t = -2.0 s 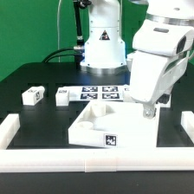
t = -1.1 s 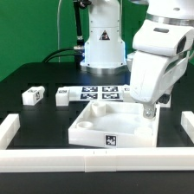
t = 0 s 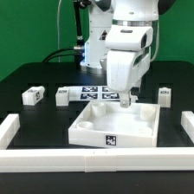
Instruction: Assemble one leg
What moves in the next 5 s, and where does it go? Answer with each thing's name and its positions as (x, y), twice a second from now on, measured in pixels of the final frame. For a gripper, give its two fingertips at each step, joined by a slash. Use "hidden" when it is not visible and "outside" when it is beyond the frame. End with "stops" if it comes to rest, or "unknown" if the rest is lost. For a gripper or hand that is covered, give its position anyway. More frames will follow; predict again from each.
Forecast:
white square tabletop: (118, 123) (118, 123) (118, 123) (117, 123) (122, 124) (138, 128) (144, 129) (147, 130) stops
gripper: (126, 104)/(134, 94) (124, 113)/(129, 102) (126, 114)/(130, 104) (127, 110)/(128, 108) (128, 109)/(128, 108) (141, 114)/(141, 113) (147, 115)/(147, 114) (148, 120)/(146, 110) (148, 122)/(145, 109) (144, 107)/(144, 95) (142, 91)/(143, 82)

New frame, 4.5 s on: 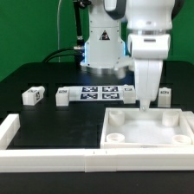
gripper: (144, 107)/(144, 95) (142, 91)/(143, 82) (141, 92)/(144, 83) (140, 88)/(161, 82) (151, 87)/(178, 87) (149, 87)/(177, 87) (147, 85)/(174, 86) (151, 85)/(178, 86) (152, 90)/(178, 91) (157, 89)/(174, 90) (160, 89)/(171, 90)

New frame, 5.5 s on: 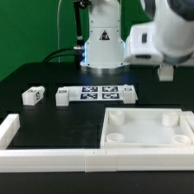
white table leg with tags: (166, 72) (170, 67) (168, 65) (172, 72) (177, 79) (182, 85) (189, 103) (185, 112) (183, 115) (183, 119) (182, 119)
gripper: (160, 62)/(172, 63) (165, 60)/(178, 60) (160, 60)/(174, 58) (163, 63)/(177, 61) (172, 80)/(187, 77) (171, 82)/(187, 80) (179, 100)/outside (175, 107)/(190, 104) (172, 111)/(188, 108) (171, 117)/(187, 114) (163, 119)/(192, 115)

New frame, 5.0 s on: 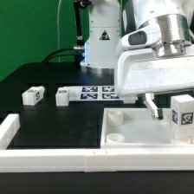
white table leg with tags: (182, 119) (182, 119) (182, 119) (182, 119) (183, 118) (184, 118) (186, 118) (187, 119) (189, 119) stops
gripper: (163, 119)/(192, 115) (160, 119)/outside (167, 101)/outside (164, 109)/outside (166, 114)/outside (175, 112)/(192, 109) (178, 110)/outside (184, 109)/outside (180, 107)/outside (175, 114)/outside (174, 118)/outside

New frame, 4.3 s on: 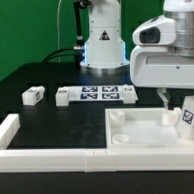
gripper: (174, 110)/outside (173, 118)/outside (180, 116)/outside (181, 115)/outside (181, 113)/outside (184, 112)/outside (175, 109)/outside (171, 114)/outside (178, 116)/outside (181, 115)/outside (180, 113)/outside

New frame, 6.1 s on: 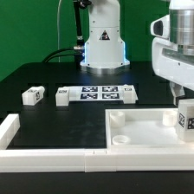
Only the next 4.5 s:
gripper: (182, 107)/outside (175, 112)/outside (174, 117)/outside (182, 116)/outside (181, 115)/outside (188, 113)/outside (186, 109)/outside (172, 115)/outside (170, 120)/outside (181, 118)/outside

